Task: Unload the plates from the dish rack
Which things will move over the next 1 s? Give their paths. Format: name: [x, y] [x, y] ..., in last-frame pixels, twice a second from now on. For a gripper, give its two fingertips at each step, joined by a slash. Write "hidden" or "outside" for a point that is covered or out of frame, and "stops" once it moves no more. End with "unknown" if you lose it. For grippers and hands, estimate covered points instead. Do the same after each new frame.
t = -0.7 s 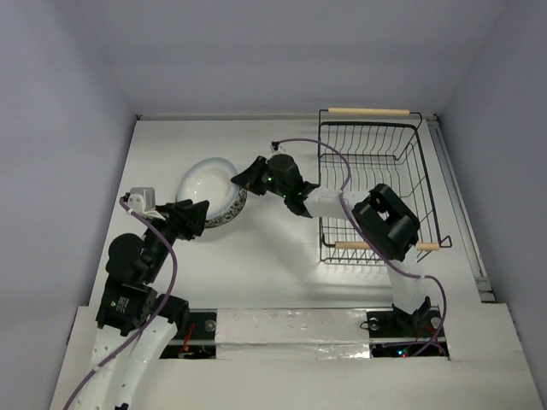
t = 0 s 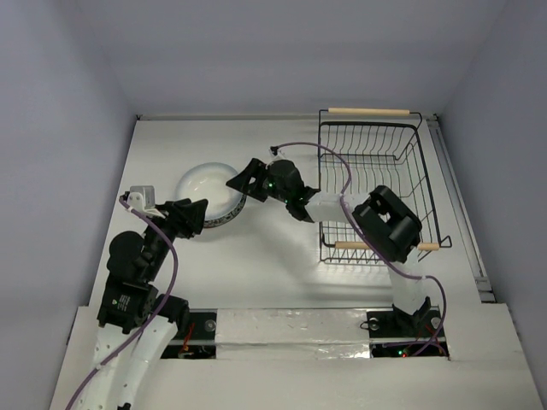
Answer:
left gripper: [208, 201]/[190, 200] [213, 199]/[181, 198] [210, 196]/[179, 195]
right gripper: [226, 183]/[234, 189] [232, 174]/[246, 185] [286, 161]/[308, 188]

